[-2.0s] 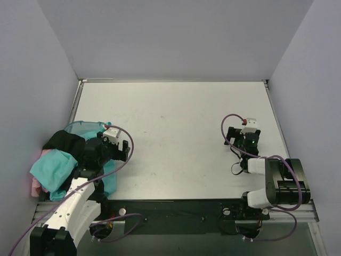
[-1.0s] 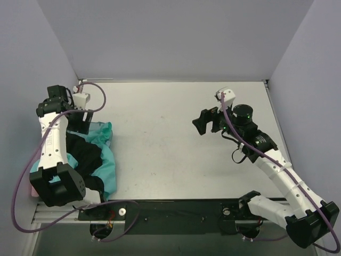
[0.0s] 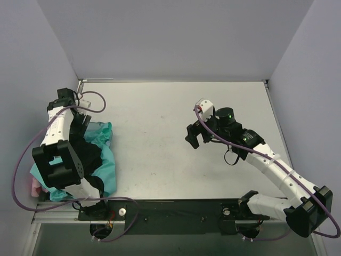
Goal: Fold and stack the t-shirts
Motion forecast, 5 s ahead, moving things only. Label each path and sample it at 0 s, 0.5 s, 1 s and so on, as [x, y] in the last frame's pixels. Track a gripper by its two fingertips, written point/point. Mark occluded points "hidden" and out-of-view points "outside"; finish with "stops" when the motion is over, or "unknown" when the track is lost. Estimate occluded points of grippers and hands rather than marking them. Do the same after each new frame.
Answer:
black t-shirt: [78, 159] [78, 154] [82, 127] [136, 85] [178, 138] [171, 140] [161, 130] [136, 113] [171, 134] [180, 132] [180, 132]
robot's left gripper: [67, 133]/[80, 137] [65, 134]/[65, 134] [62, 63]/[62, 63] [133, 45]/[133, 45] [166, 87]/[166, 87] [161, 91]/[161, 91] [141, 86]/[141, 86] [109, 67]/[109, 67] [161, 102]/[166, 109] [152, 105]/[156, 114] [141, 143]/[146, 152]
robot's right gripper: [185, 138]/[200, 125] [183, 139]/[197, 125] [180, 122]/[196, 108] [189, 106]/[209, 96] [201, 125]/[220, 118] [177, 151]/[191, 147] [174, 148]/[175, 147] [174, 132]/[175, 131] [210, 126]/[211, 127] [228, 129]/[241, 135] [209, 155]/[221, 159]

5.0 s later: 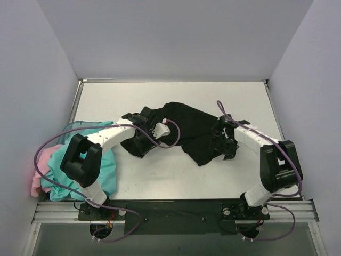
black t-shirt: [180, 132] [180, 131] [175, 126] [169, 115] [176, 130] [180, 135] [183, 134] [187, 131] [189, 124] [178, 90] [182, 97]
robot's left gripper: [141, 144]/[146, 153] [136, 144]/[136, 144] [135, 121]/[135, 121] [101, 62]/[101, 62] [123, 76]/[123, 76] [146, 101]/[150, 107] [153, 151]/[154, 159] [152, 149]/[153, 155] [134, 100]/[134, 100] [88, 47]/[88, 47] [94, 45]/[94, 45]
robot's right gripper: [210, 155]/[223, 159] [214, 153]/[215, 153] [222, 138]/[224, 138] [257, 101]/[259, 101] [247, 109]/[249, 109] [240, 116]/[241, 116] [238, 120]/[239, 120] [238, 122]/[239, 123] [261, 100]/[263, 101] [290, 66]/[292, 67] [289, 50]/[291, 51]

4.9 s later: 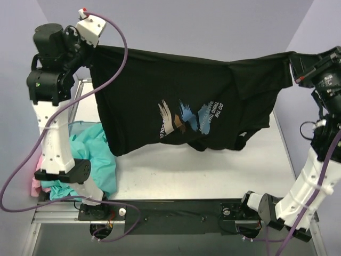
black t-shirt: [182, 98] [185, 88] [196, 60] [190, 101] [188, 116] [188, 117] [188, 117] [189, 110] [164, 109] [118, 116] [153, 112]
robot's left gripper: [92, 45]/[92, 45] [119, 35]/[119, 35] [117, 23]/[117, 23] [132, 123]/[134, 129] [134, 133]/[135, 141] [124, 132]/[124, 140] [125, 137]/[125, 137] [121, 126]/[121, 126] [90, 54]/[90, 54] [101, 76]/[101, 76] [183, 64]/[183, 64]
robot's right gripper: [291, 52]/[293, 53] [252, 35]/[253, 36] [291, 26]/[292, 27] [225, 152]/[226, 153] [228, 151]/[229, 152] [232, 153]/[239, 160] [222, 163]/[231, 169] [233, 150]/[234, 151] [284, 81]/[286, 81] [207, 130]/[221, 130] [219, 122]/[235, 125]

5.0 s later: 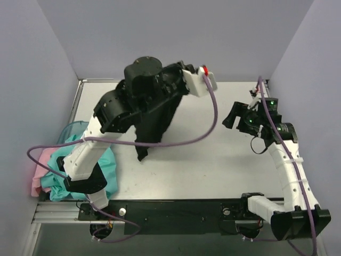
black t-shirt: [156, 112] [218, 142] [208, 154] [198, 166] [190, 167] [184, 149] [190, 94] [184, 120] [183, 131] [183, 137] [183, 138]
robot's left gripper: [190, 66]/[190, 66] [148, 51]/[148, 51] [137, 126]/[137, 126] [132, 127]/[132, 127] [131, 127]/[131, 127] [123, 98]/[123, 98] [110, 43]/[110, 43] [120, 132]/[120, 132] [119, 142]/[119, 142] [119, 144]/[119, 144] [116, 149]/[116, 149]
robot's right gripper: [223, 122]/[239, 126] [231, 128]/[247, 132] [210, 151]/[224, 149] [204, 180]/[218, 176] [209, 178]/[211, 177] [243, 110]/[244, 111] [280, 54]/[282, 55] [204, 172]/[207, 171] [214, 172]/[226, 174] [216, 188]/[222, 190] [223, 178]/[224, 179]

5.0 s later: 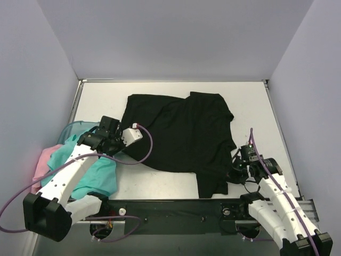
black t-shirt: [183, 138] [188, 107] [193, 72] [194, 99] [190, 127] [189, 135] [189, 130] [189, 128] [189, 128] [189, 129] [189, 133]
robot's left gripper: [116, 150]/[116, 150] [129, 75]/[129, 75] [119, 10]/[119, 10] [120, 79]/[120, 79] [117, 154]/[117, 154] [125, 142]/[125, 142] [130, 120]/[130, 120] [129, 121]/[129, 121] [124, 109]/[128, 114] [130, 136]/[131, 144] [129, 144]/[129, 144]
robot's right gripper: [223, 179]/[224, 179] [230, 68]/[231, 69] outside [240, 107]/[242, 108] [227, 177]/[228, 178] [231, 163]/[232, 164] [234, 142]/[235, 143] [233, 135]/[234, 136] [239, 137]/[250, 144] [232, 163]/[237, 167] [243, 162]/[244, 163]

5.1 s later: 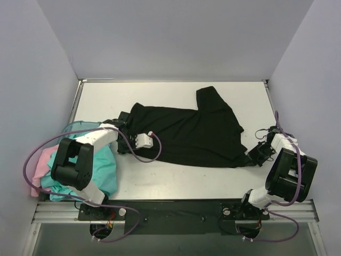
black t-shirt: [189, 134] [186, 144] stops
robot's left gripper: [128, 152]/[128, 152] [124, 164]/[126, 176] [124, 142]/[128, 149] [127, 147]/[127, 149] [127, 148]/[127, 148] [127, 148]/[127, 148] [127, 148]/[127, 148] [127, 148]/[127, 148] [126, 147]/[126, 147] [126, 147]/[126, 147] [130, 124]/[134, 130]
robot's right gripper: [243, 164]/[244, 165] [247, 170]/[253, 179] [239, 159]/[246, 165] [231, 165]/[236, 170] [230, 153]/[231, 154] [214, 139]/[216, 139] [204, 131]/[211, 133] [214, 132]/[216, 133] [212, 143]/[214, 143] [200, 134]/[201, 134] [227, 126]/[233, 129]

